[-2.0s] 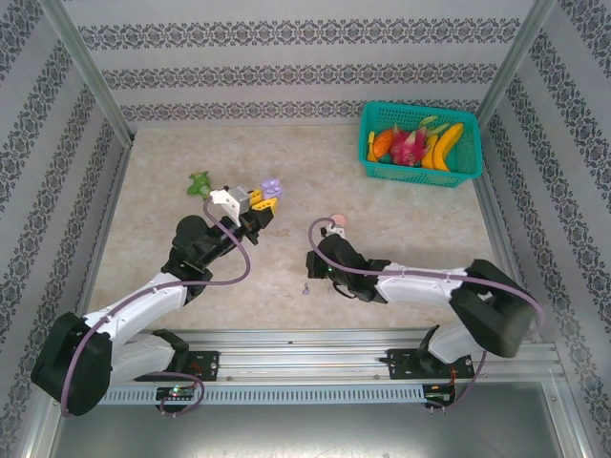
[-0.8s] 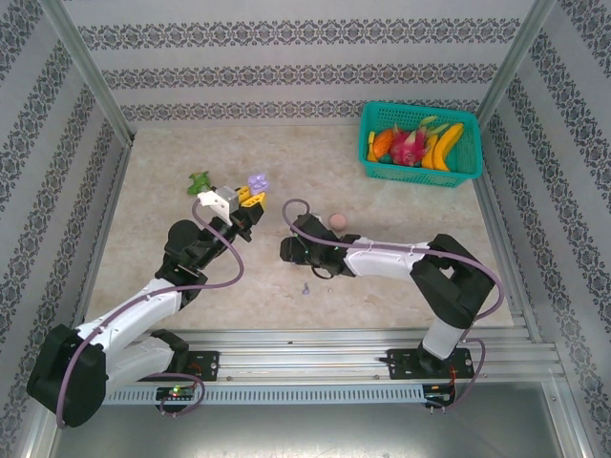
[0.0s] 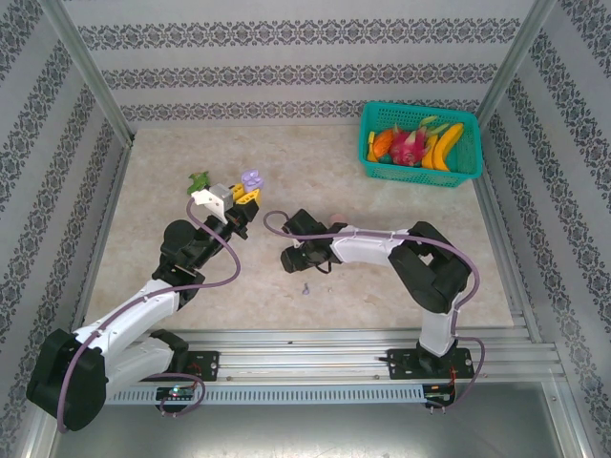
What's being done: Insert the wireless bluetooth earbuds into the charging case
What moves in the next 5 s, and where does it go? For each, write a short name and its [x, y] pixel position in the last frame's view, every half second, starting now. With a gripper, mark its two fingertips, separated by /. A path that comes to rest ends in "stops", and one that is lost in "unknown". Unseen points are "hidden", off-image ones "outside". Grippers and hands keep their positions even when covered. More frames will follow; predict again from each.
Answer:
purple charging case: [252, 180] [252, 180] [251, 180] [251, 180] [252, 181] [264, 188] [288, 195] [300, 192] [305, 186] stops
robot's left gripper: [252, 187]/[257, 190] [252, 187]/[257, 190] [251, 187]/[256, 190] [251, 187]/[256, 190] [251, 187]/[256, 190] [262, 196]/[266, 199] [291, 204]/[294, 209] [301, 194]/[303, 200] [306, 191]/[309, 197] stops
robot's right gripper: [289, 263]/[301, 259] [287, 264]/[297, 259] [289, 265]/[298, 260] [291, 264]/[296, 262] [297, 258]/[301, 256] [319, 217]/[323, 216] [311, 173]/[316, 171] [311, 170]/[316, 168] [311, 172]/[316, 170] [305, 176]/[309, 174] [305, 177]/[310, 175]

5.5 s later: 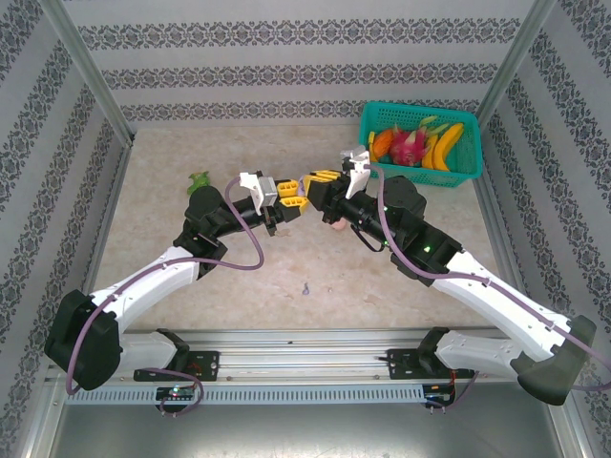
purple charging case: [305, 185] [305, 185] [306, 182] [306, 182] [301, 180] [280, 180] [270, 180] [266, 182] [231, 166] [187, 140] [175, 140]
purple earbud: hidden hidden hidden hidden hidden hidden [273, 279] [202, 298] [202, 298] [202, 298] hidden
robot's left gripper: [307, 190]/[310, 197] [307, 190]/[309, 196] [307, 188]/[309, 194] [306, 188]/[309, 194] [303, 185]/[306, 190] [280, 188]/[284, 193] [268, 187]/[273, 191] [265, 189]/[270, 193] [231, 171]/[237, 173] [184, 143]/[190, 143] [168, 145]/[173, 145]
robot's right gripper: [306, 179]/[310, 177] [308, 179]/[311, 177] [305, 185]/[309, 184] [305, 185]/[308, 184] [314, 183]/[316, 182] [322, 214]/[324, 214] [318, 243]/[319, 243] [307, 250]/[310, 250] [259, 271]/[278, 265] [209, 305]/[228, 290] [197, 306]/[213, 289]

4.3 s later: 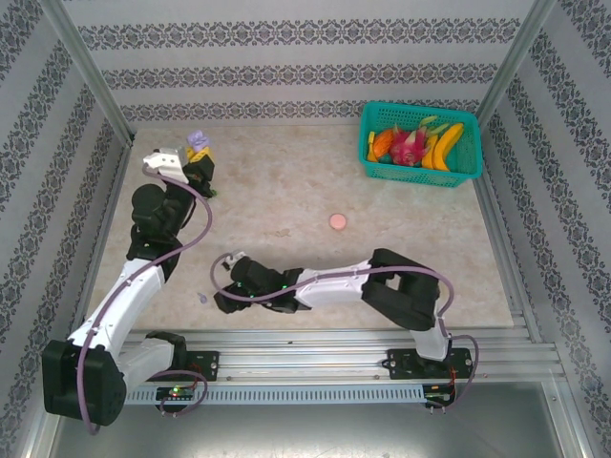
purple charging case: [198, 141] [171, 139] [180, 141] [190, 143] [208, 151] [246, 174] [240, 175] [235, 177] stops
purple earbud: [202, 298] hidden hidden hidden hidden hidden hidden hidden hidden [288, 259] hidden
robot's left gripper: [201, 148]/[206, 149] [174, 145]/[179, 145] [166, 145]/[172, 145] [173, 145]/[178, 145] [212, 157]/[217, 158] [253, 184]/[257, 185] [242, 192]/[247, 193] [239, 189]/[245, 190] [230, 183]/[235, 183] stops
robot's right gripper: [221, 296]/[241, 284] [199, 306]/[216, 290] [202, 300]/[211, 289] [236, 278]/[241, 274] [278, 261]/[284, 258] [295, 256]/[313, 253] [296, 250]/[316, 250] [273, 263]/[291, 263] [279, 246]/[295, 244] [274, 249]/[288, 246] [279, 256]/[292, 254]

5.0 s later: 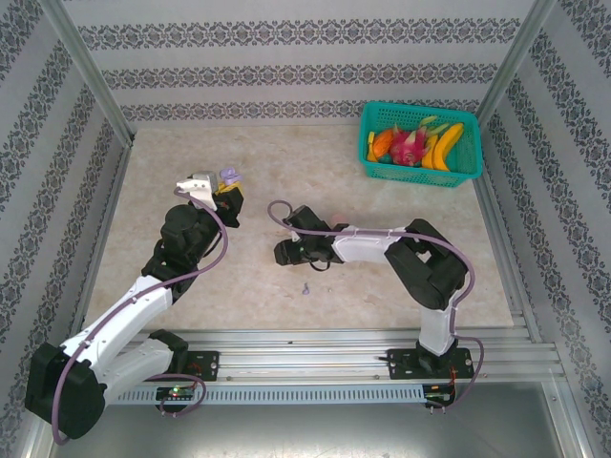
purple charging case: [230, 177] [231, 177] [226, 175] [222, 175] [221, 177] [220, 177] [220, 177] [223, 178] [234, 189] [257, 184] [281, 179]
robot's left gripper: [232, 184]/[237, 184] [233, 184]/[238, 184] [230, 182]/[235, 183] [224, 181]/[229, 181] [223, 183]/[228, 183] [222, 183]/[227, 184] [223, 184]/[228, 184] [225, 185]/[230, 185] [235, 195]/[240, 197] [258, 202]/[262, 206] [281, 184]/[285, 189]
robot's right gripper: [280, 256]/[292, 254] [283, 268]/[297, 265] [292, 256]/[309, 256] [288, 257]/[303, 258] [287, 261]/[300, 262] [291, 260]/[300, 261] [295, 259]/[299, 260] [304, 243]/[308, 244] [306, 220]/[310, 221] [305, 177]/[309, 177] [289, 161]/[292, 161]

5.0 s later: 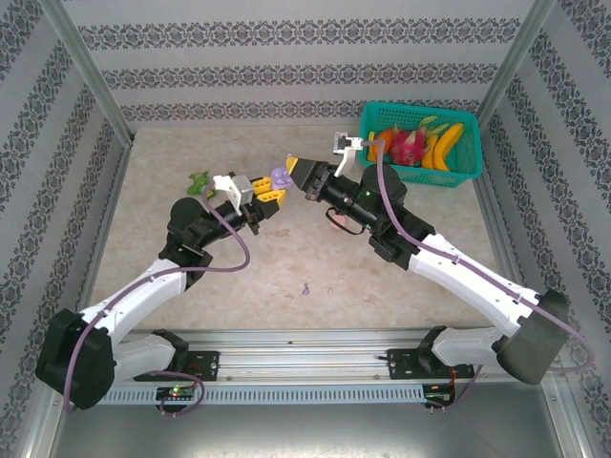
purple charging case: [281, 179] [283, 170] [284, 166] [284, 165] [284, 164] [283, 162] [273, 169] [263, 176] [254, 183] [256, 184] [259, 184]
robot's left gripper: [281, 185]/[284, 190] [285, 173]/[289, 178] [285, 172]/[289, 177] [285, 172]/[289, 177] [284, 171]/[288, 176] [282, 169]/[286, 174] [270, 185]/[274, 188] [254, 185]/[259, 188] [254, 190]/[259, 193] [256, 192]/[260, 195] [260, 191]/[265, 193]
robot's right gripper: [289, 161]/[292, 161] [288, 161]/[291, 161] [290, 163]/[292, 163] [289, 163]/[292, 163] [288, 169]/[291, 169] [287, 178]/[291, 178] [312, 201]/[323, 204] [326, 190]/[346, 198] [321, 178]/[340, 185] [316, 159]/[335, 162] [327, 167]/[346, 170]

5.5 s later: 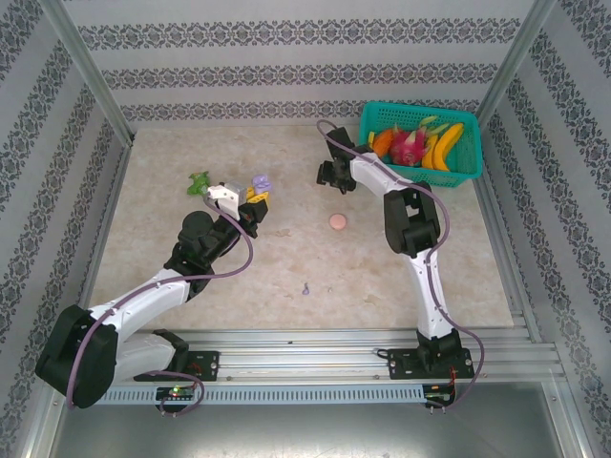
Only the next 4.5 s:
robot's right gripper: [324, 181]/[341, 185] [326, 183]/[343, 188] [333, 172]/[346, 178] [333, 174]/[346, 180] [329, 181]/[341, 185] [337, 182]/[344, 184] [339, 185]/[340, 185] [313, 197]/[313, 197] [318, 253]/[318, 253] [314, 254]/[321, 254]

